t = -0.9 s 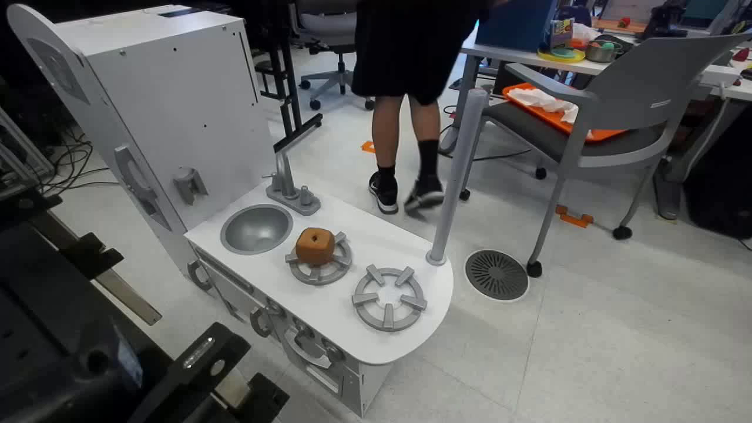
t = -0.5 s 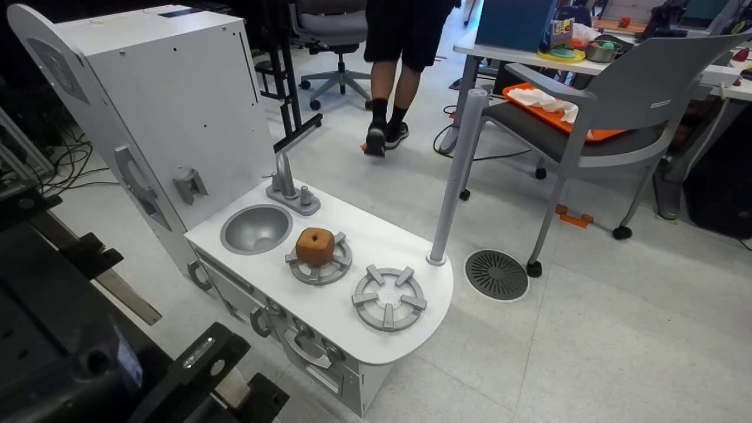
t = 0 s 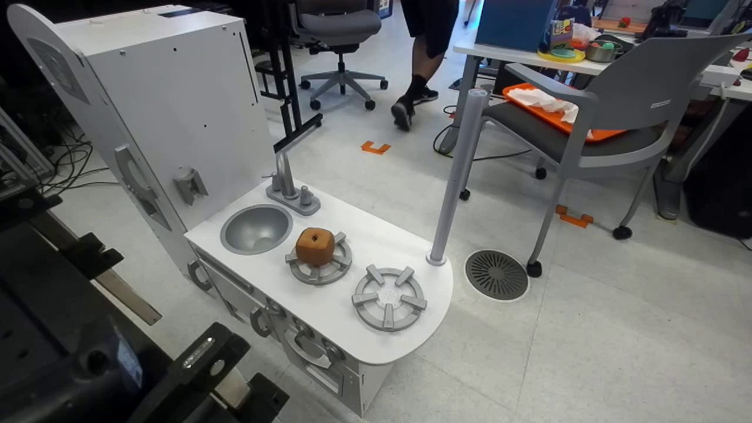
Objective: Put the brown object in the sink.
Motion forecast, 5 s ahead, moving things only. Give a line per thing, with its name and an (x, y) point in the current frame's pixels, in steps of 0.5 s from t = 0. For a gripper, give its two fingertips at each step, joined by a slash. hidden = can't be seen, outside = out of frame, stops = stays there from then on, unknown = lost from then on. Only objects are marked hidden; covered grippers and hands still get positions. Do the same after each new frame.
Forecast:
brown rounded block: (315, 246) (315, 246) (315, 246) (315, 246) (318, 247) (314, 243) (278, 210) (266, 230) (261, 228) stops
gripper: outside (266, 121)/(232, 100) (301, 209)/(270, 186) (319, 241)/(287, 223) (330, 254)/(301, 242) (322, 245)/(310, 241) (283, 212)/(276, 210) (270, 231)/(263, 230) (263, 223)/(255, 223) (259, 223)/(251, 224) (267, 225)/(242, 227)

